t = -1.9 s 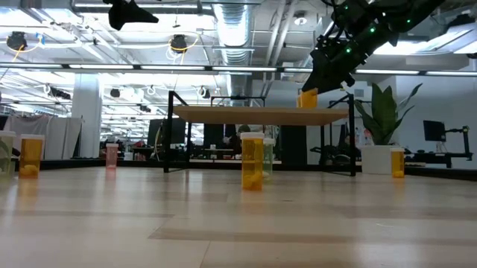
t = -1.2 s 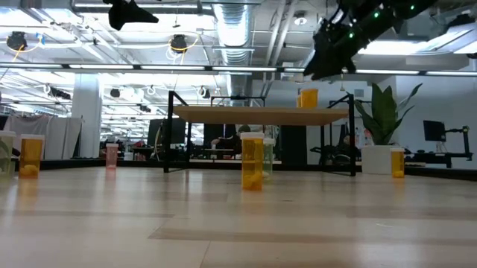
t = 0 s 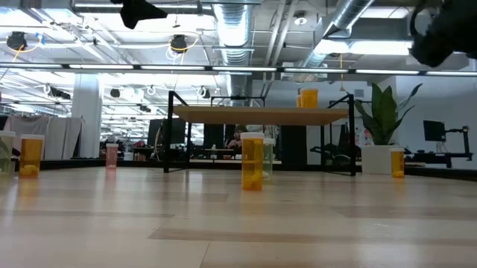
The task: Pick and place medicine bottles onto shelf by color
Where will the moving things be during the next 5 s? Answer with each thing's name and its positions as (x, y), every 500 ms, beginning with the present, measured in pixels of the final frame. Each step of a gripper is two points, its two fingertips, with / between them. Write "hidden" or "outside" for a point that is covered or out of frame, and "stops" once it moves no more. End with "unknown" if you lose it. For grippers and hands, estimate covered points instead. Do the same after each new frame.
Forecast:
wide amber pill bottle: hidden hidden hidden hidden hidden hidden hidden hidden hidden (369, 69) (315, 76)
robot's left gripper: (167, 16)/outside (165, 15)/outside outside outside stops
robot's right gripper: outside outside outside outside outside outside outside outside (446, 70)/(458, 78) (360, 50)/(368, 60) (321, 63)/(326, 70)

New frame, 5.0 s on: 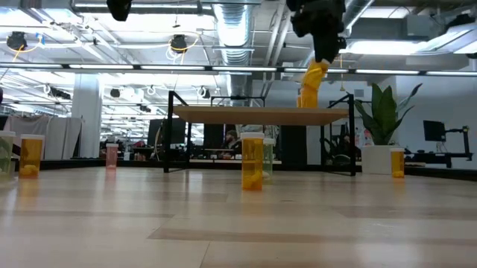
wide amber pill bottle: (315, 76) (317, 83) (326, 92) (325, 92) (325, 93) (325, 93) (325, 93) (324, 93) (321, 93) stops
robot's left gripper: outside outside outside outside outside outside outside outside outside outside (156, 3)/outside
robot's right gripper: (321, 63)/(326, 70) (322, 71)/(328, 77) (331, 79)/(335, 84) (331, 80)/(335, 84) (331, 79)/(335, 85) (328, 79)/(334, 85) (336, 54)/(343, 62) (344, 83)/(344, 83) (336, 81)/(336, 81) (330, 92)/(330, 92) (348, 70)/(349, 70)

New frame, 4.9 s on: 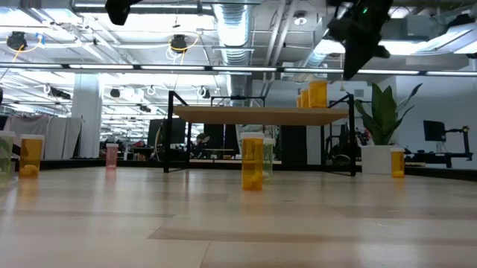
robot's left gripper: outside (121, 13)/outside (157, 47)/(136, 15) (194, 66)/(163, 41) (258, 36)/(267, 2) (247, 51)/(263, 25) (261, 117)/(280, 104) (254, 136)/(271, 134) (253, 141)/(268, 138) (255, 141)/(266, 139) (256, 140)/(264, 139)
robot's right gripper: (345, 79)/(345, 79) (356, 35)/(357, 36) (372, 33)/(373, 34) (398, 51)/(399, 52) (415, 9)/(414, 10) outside (393, 18)/(392, 19) (392, 19)/(392, 21) stops

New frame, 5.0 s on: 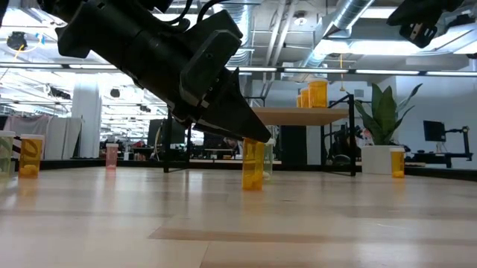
slim amber pill bottle: (253, 162) (273, 107) (267, 36) (270, 58) (272, 80) (274, 97) (270, 103) stops
robot's left gripper: (256, 140)/(264, 139) (274, 87)/(282, 80) (267, 26)/(273, 21) (251, 47)/(255, 45) (271, 72)/(274, 69) (274, 90)/(278, 89) (271, 96)/(275, 94) (272, 95)/(276, 93) (270, 97)/(274, 95) (271, 97)/(275, 95) (274, 100)/(278, 98)
robot's right gripper: (390, 21)/(390, 22) (390, 21)/(390, 22) (363, 22)/(362, 23) (342, 33)/(343, 34) (337, 31)/(338, 33) (337, 32)/(338, 33) (338, 32)/(338, 33) (339, 30)/(340, 32) (341, 29)/(341, 30) (343, 26)/(343, 28) (341, 13)/(341, 15)

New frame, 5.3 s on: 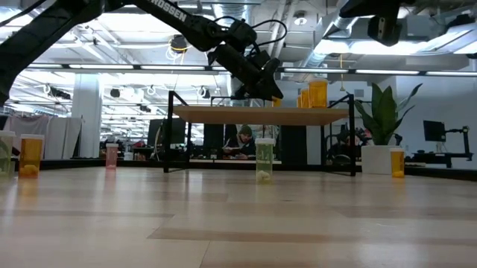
medium amber pill bottle: (31, 156) (31, 156) (31, 156) (31, 156) (31, 156) (31, 156) (31, 156) (31, 156) (31, 156) (68, 129) (152, 69)
robot's left gripper: (277, 100)/(281, 98) (274, 93)/(284, 89) (241, 48)/(247, 38) (169, 16)/outside (110, 79)/(120, 67) (34, 118)/(53, 119) (29, 138)/(45, 142) (22, 136)/(37, 141) (27, 137)/(34, 140) (44, 125)/(50, 126) (155, 46)/(161, 40)
robot's right gripper: (342, 13)/(342, 15) (349, 20)/(349, 22) (404, 52)/(403, 54) (411, 94)/(416, 101) (400, 103)/(418, 111) (389, 98)/(402, 107) stops

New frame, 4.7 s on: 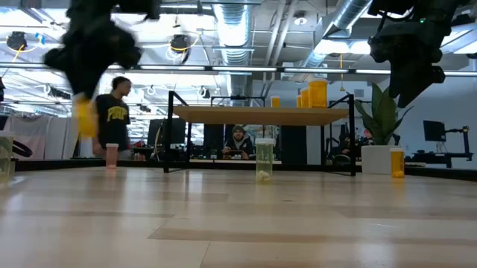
medium amber pill bottle: (86, 115) (186, 46) (223, 73) (221, 84) (217, 89) (214, 91) (213, 92) (212, 95) (212, 95) (214, 95) (216, 95)
robot's left gripper: (82, 101)/(89, 98) (180, 41)/(185, 35) (216, 66)/(220, 64) (214, 79)/(218, 78) (213, 81)/(216, 80) (209, 82)/(212, 81) (209, 84)/(211, 83) (206, 88)/(208, 87) (206, 88)/(208, 87) (206, 86)/(209, 85) (198, 54)/(203, 51)
robot's right gripper: (390, 98)/(400, 107) (390, 98)/(400, 107) (388, 97)/(399, 107) (379, 94)/(390, 104) (377, 93)/(388, 104) (377, 93)/(388, 104) (377, 93)/(388, 104) (377, 93)/(388, 104) (378, 93)/(388, 104) (377, 93)/(388, 104) (353, 51)/(361, 70)

